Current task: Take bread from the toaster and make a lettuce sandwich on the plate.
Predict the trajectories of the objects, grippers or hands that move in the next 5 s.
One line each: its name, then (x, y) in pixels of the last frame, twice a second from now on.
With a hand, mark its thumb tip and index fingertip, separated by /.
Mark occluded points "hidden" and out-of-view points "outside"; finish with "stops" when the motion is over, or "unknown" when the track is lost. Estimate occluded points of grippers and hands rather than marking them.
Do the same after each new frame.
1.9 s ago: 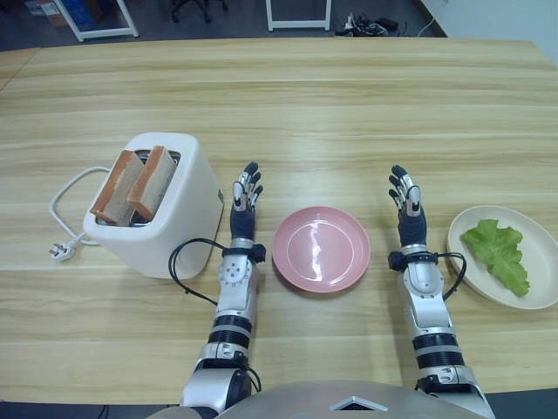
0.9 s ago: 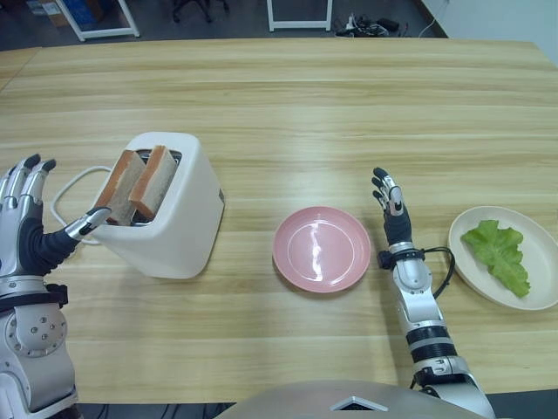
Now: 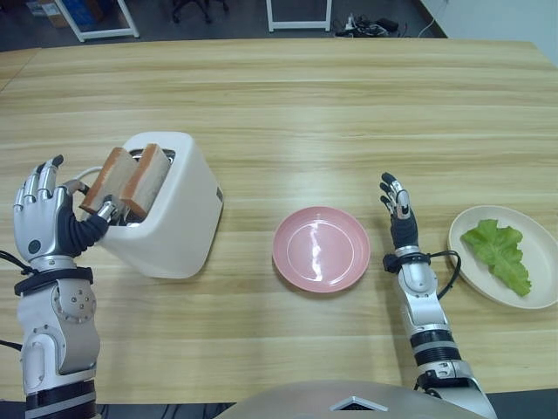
bread slice: (114, 187) (197, 184) (281, 182) (322, 219) (327, 231) (329, 235) stops
green lettuce leaf: (500, 253) (501, 252) (503, 251) (503, 251) (503, 251) (503, 251) (503, 251) (505, 248) (510, 240) (493, 199) (415, 196)
left robot hand: (112, 198)/(88, 189) (184, 189)/(164, 179) (255, 179)/(240, 169) (303, 204)/(292, 192) (304, 220)/(302, 195) (285, 201)/(261, 131) (275, 203)/(252, 138) (271, 211)/(256, 160) (276, 214)/(262, 164) (278, 215)/(265, 168) (276, 216)/(265, 173)
right robot hand: (403, 193)/(385, 174) (406, 193)/(388, 176) (409, 194)/(392, 177) (410, 194)/(393, 178) (414, 190)/(396, 172) (419, 185)/(397, 154) (450, 210)/(455, 174) (484, 239)/(512, 205) (493, 243)/(503, 222) (484, 203)/(489, 182) (408, 202)/(408, 181)

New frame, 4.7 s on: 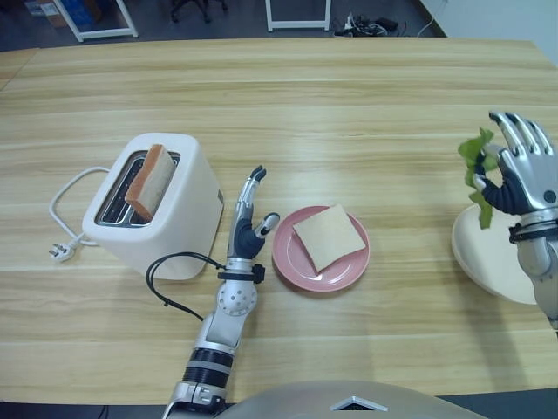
bread slice: (330, 237) (330, 237) (324, 242) (320, 246) stops
bread slice: (153, 183) (153, 183) (153, 183) (153, 183) (153, 183) (153, 183) (153, 183) (153, 183) (148, 175) (148, 127) (278, 161)
green lettuce leaf: (481, 173) (371, 211) (337, 226) (330, 236) (329, 244) stops
left robot hand: (278, 216)/(265, 169) (275, 216)/(266, 175) (276, 217)/(267, 178) (277, 217)/(268, 180) (279, 218)/(269, 182) (263, 211)/(243, 171) (221, 191)/(175, 136) (179, 170)/(106, 102) (170, 188)/(119, 154) (135, 135)/(103, 120) (244, 158)/(223, 145)
right robot hand: (477, 177)/(481, 154) (363, 219)/(359, 199) (329, 237)/(322, 218) (323, 250)/(316, 234) (324, 260)/(315, 243) (343, 247)/(331, 226) (405, 212)/(385, 185) (467, 177)/(439, 143) (485, 176)/(456, 141) (481, 178)/(453, 145) (477, 180)/(450, 146)

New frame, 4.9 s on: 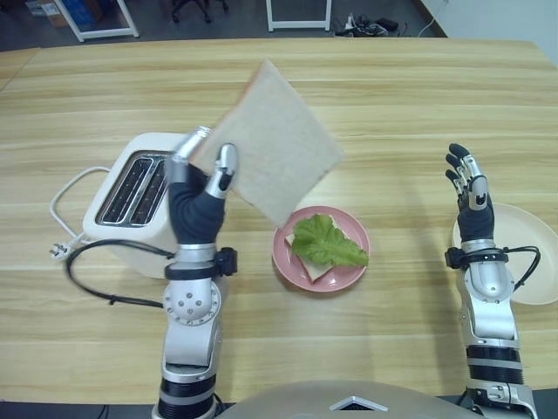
bread slice: (320, 246) (320, 246) (316, 245) (298, 237) (286, 234) (285, 234) (293, 241) (298, 245) (300, 244) (314, 224) (330, 196)
bread slice: (268, 146) (319, 223) (324, 233) (305, 224) (293, 222) (292, 227) (298, 232) (303, 234) (305, 233) (320, 211) (336, 182)
green lettuce leaf: (326, 243) (326, 243) (323, 243) (305, 233) (293, 229) (292, 231) (299, 236) (304, 240) (306, 239) (321, 219) (336, 190)
pink plate: (321, 249) (321, 249) (316, 247) (298, 239) (286, 235) (284, 236) (292, 243) (297, 248) (300, 247) (316, 225) (331, 196)
left robot hand: (229, 146)/(207, 131) (301, 209)/(288, 202) (309, 219)/(298, 211) (291, 217)/(279, 208) (281, 218)/(264, 205) (300, 218)/(262, 153) (284, 223)/(255, 163) (259, 249)/(250, 214) (250, 282)/(253, 264) (277, 266)/(278, 250) (306, 244)/(308, 229)
right robot hand: (479, 179)/(452, 145) (470, 182)/(445, 151) (441, 196)/(421, 155) (331, 281)/(322, 229) (300, 294)/(292, 241) (295, 294)/(287, 243) (320, 280)/(308, 216) (361, 284)/(349, 234) (375, 308)/(368, 296) (345, 287)/(342, 276) (343, 250)/(340, 239)

